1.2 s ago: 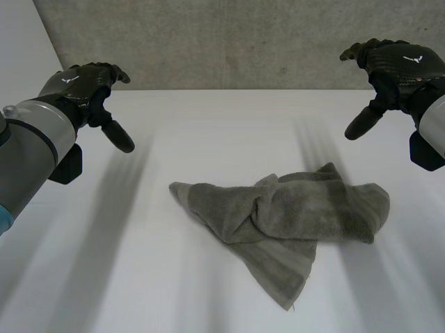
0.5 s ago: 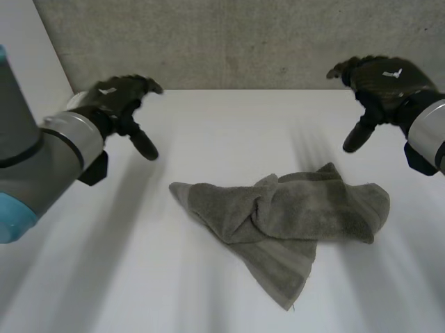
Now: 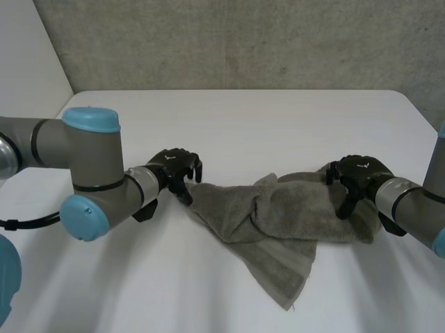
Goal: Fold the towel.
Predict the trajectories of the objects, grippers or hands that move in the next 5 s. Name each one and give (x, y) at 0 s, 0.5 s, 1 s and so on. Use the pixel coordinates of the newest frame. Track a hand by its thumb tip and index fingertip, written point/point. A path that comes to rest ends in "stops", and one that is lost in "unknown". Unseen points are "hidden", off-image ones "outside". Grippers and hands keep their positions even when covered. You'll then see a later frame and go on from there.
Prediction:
gray towel: (282, 221) (285, 223) (240, 113) (224, 114) (233, 172) (232, 178) (232, 180) (233, 182) (234, 184) (235, 187) (239, 180)
left black-gloved robot hand: (188, 203)/(199, 180) (179, 212)/(189, 199) outside (138, 202)/(144, 191) (132, 208)/(138, 197) (123, 215)/(130, 204) (116, 222)/(123, 210) (108, 228)/(116, 217) (96, 219)/(105, 206) (84, 205)/(92, 192) (86, 192)/(95, 179)
right black-gloved robot hand: (341, 216)/(329, 182) (347, 208)/(335, 189) outside (341, 175)/(327, 159) (344, 190)/(332, 175) (351, 201)/(338, 186) (358, 202)/(345, 186) (364, 204)/(352, 187) (380, 199)/(366, 183) (398, 193)/(383, 178) (397, 185)/(383, 170)

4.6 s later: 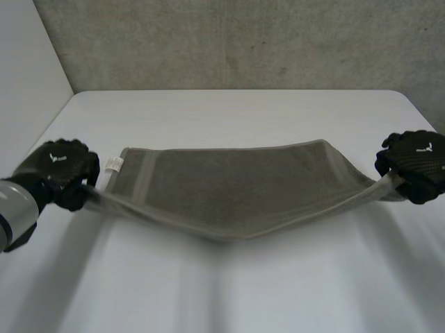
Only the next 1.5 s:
gray towel: (235, 187) (240, 178) (244, 169) (247, 164)
left black-gloved robot hand: (81, 202)/(90, 189) (88, 189)/(96, 176) (94, 176)/(102, 163) (98, 169)/(106, 155)
right black-gloved robot hand: (402, 191)/(386, 177) (396, 183)/(382, 168) (391, 174)/(378, 160) (387, 169)/(375, 155)

